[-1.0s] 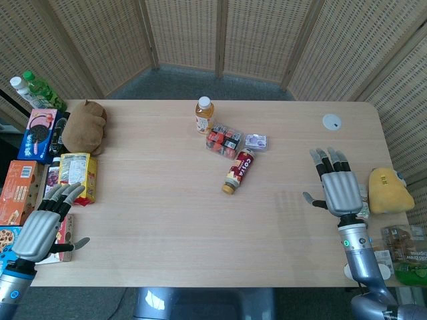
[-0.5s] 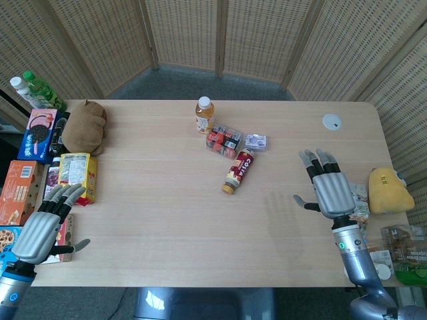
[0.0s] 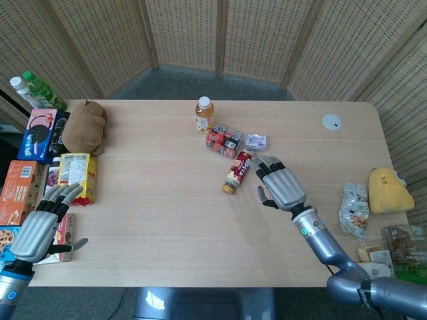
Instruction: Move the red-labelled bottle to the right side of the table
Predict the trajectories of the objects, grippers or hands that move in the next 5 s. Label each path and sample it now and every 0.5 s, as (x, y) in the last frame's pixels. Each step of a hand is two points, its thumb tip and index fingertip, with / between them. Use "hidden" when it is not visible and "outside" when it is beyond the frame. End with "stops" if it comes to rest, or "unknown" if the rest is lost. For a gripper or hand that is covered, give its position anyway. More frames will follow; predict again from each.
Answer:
red-labelled bottle: (239, 171) (239, 171) (243, 171) (258, 176) (281, 188) (300, 199) (308, 204) (309, 205) (311, 206) (311, 204) (308, 201)
left robot hand: (87, 239)/(83, 187) (86, 239)/(82, 187) (87, 238)/(83, 187) (88, 238)/(84, 186) (86, 240)/(82, 187) (84, 242)/(79, 188) (84, 242)/(80, 189) (84, 242)/(79, 189) (83, 242)/(78, 189) (82, 244)/(77, 189) (80, 244)/(74, 190)
right robot hand: (260, 187)/(248, 161) (240, 189)/(229, 169) (241, 194)/(229, 176) (258, 199)/(246, 178) (272, 199)/(257, 174) (287, 203)/(266, 174) (298, 206)/(278, 179) (302, 208)/(279, 180) (313, 211)/(292, 184) (307, 214)/(287, 194) (299, 215)/(280, 197)

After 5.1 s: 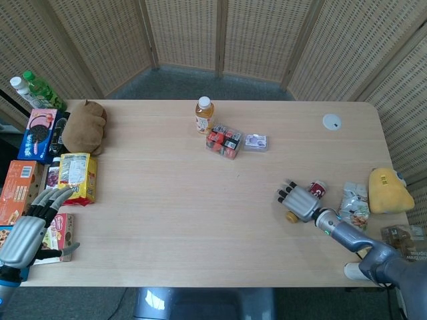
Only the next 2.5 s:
red-labelled bottle: (308, 201) (307, 199) (306, 199) (297, 196) hidden hidden
right robot hand: (298, 215)/(278, 197) (295, 213)/(283, 202) (292, 213)/(282, 203) (280, 207)/(269, 195) (268, 193)/(258, 181) (259, 172)/(248, 160)

